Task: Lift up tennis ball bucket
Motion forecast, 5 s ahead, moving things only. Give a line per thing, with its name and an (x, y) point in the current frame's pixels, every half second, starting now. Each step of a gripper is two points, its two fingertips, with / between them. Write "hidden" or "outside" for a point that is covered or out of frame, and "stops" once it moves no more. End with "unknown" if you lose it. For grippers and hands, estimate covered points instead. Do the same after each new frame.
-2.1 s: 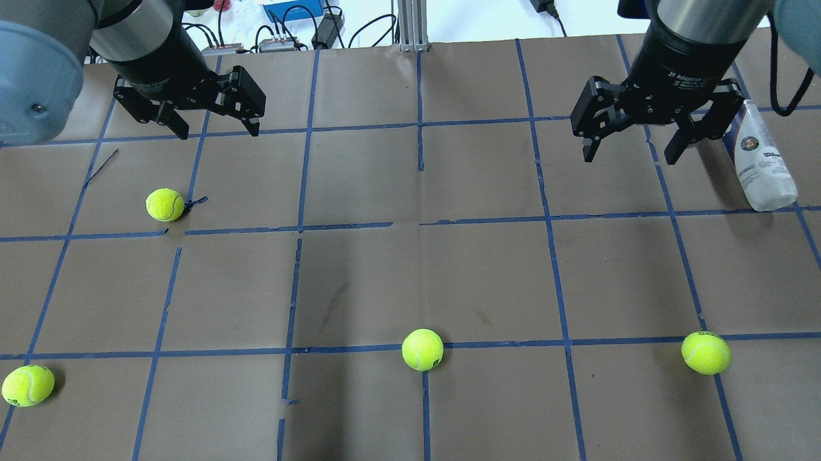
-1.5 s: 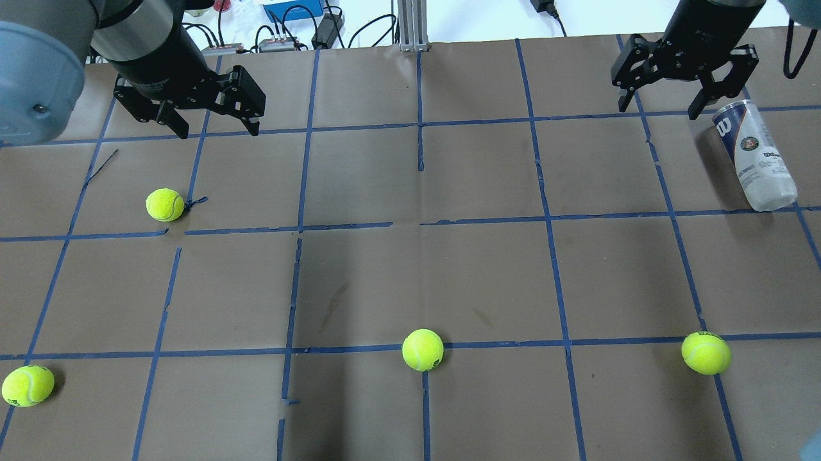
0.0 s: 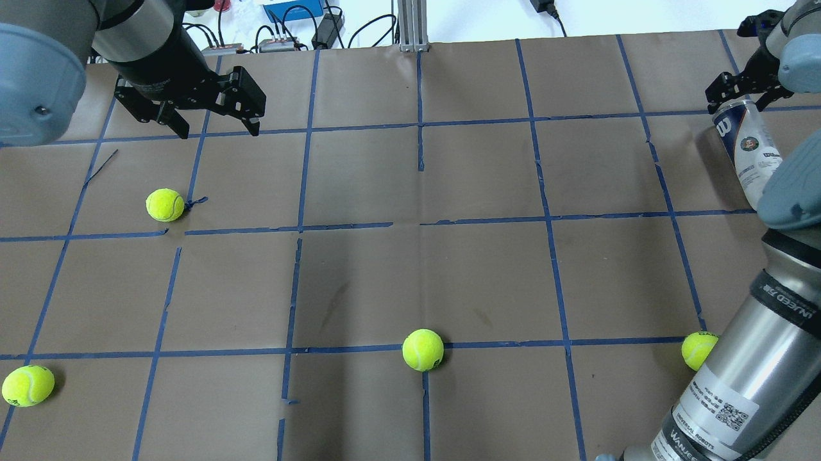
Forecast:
white and blue tennis ball can: (756, 155) (759, 153) (764, 146) (677, 135) (536, 150) (461, 173) (424, 192) (414, 194) stops
robot's left gripper: (189, 133)/(254, 130) (189, 133)/(254, 130) (189, 133)/(254, 130) (189, 132)/(254, 129) (189, 132)/(254, 129) (180, 130)/(245, 126) (174, 131)/(239, 126) (173, 131)/(238, 125) (197, 139)/(257, 131) (276, 162)/(321, 149) (343, 179)/(375, 161)
robot's right gripper: (717, 105)/(762, 103) (713, 115)/(756, 114) (720, 98)/(757, 94) (603, 92)/(634, 76) (470, 135)/(489, 109) (384, 178)/(396, 146) (364, 195)/(375, 162) (396, 160)/(414, 123) (520, 127)/(550, 99) (572, 144)/(622, 121) (597, 160)/(664, 150)

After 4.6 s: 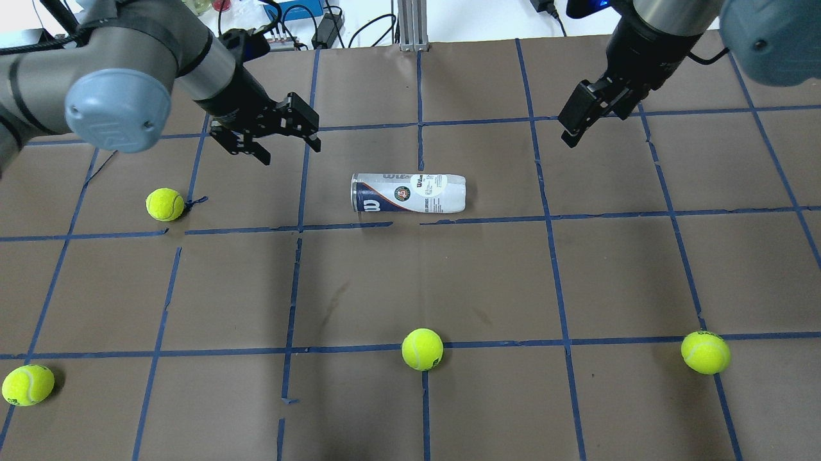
white and blue tennis ball can: (408, 193) (408, 193) (409, 193) (415, 190) (410, 168) (379, 125) (373, 126) (369, 127) (365, 128) (359, 131) (357, 129)
robot's left gripper: (295, 167)/(337, 152) (351, 182)/(381, 165) (364, 188)/(390, 173) (376, 184)/(393, 173) (391, 140)/(392, 139) (373, 97)/(375, 96) (353, 73)/(355, 72) (374, 97)/(376, 97) (373, 106)/(375, 107) (370, 116)/(371, 116) (360, 106)/(385, 114)
robot's right gripper: (578, 149)/(635, 130) (599, 159)/(666, 149) (590, 149)/(653, 143) (584, 142)/(646, 137) (579, 158)/(639, 150) (567, 146)/(627, 135) (578, 144)/(639, 132) (587, 146)/(648, 135) stops

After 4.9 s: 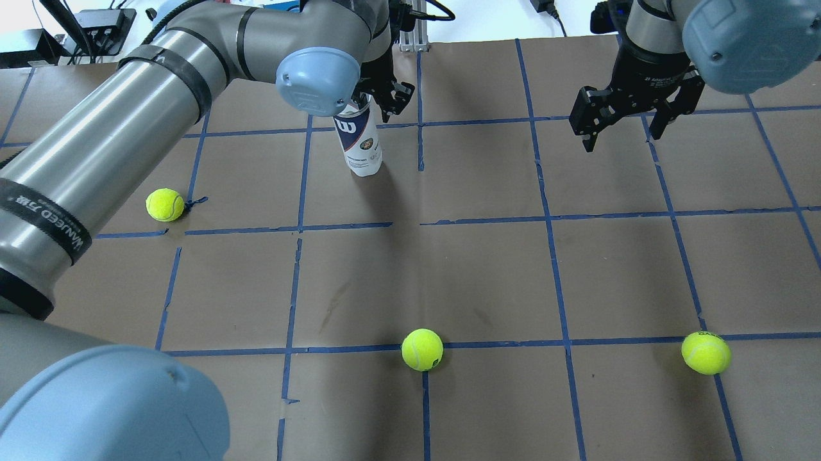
robot's left gripper: (366, 111)/(381, 117) (324, 89)/(375, 102) (262, 119)/(323, 124) (221, 138)/(284, 136) (215, 139)/(278, 135) (215, 139)/(278, 135) (215, 138)/(278, 135) (211, 142)/(275, 138) (201, 151)/(266, 146) stops
robot's right gripper: (590, 146)/(652, 135) (591, 149)/(654, 138) (590, 152)/(652, 141) (588, 153)/(650, 142) (590, 149)/(652, 139) (570, 135)/(632, 130) (582, 124)/(646, 122) (584, 125)/(648, 124) (585, 122)/(650, 121) (586, 117)/(651, 116) (587, 115)/(652, 114)

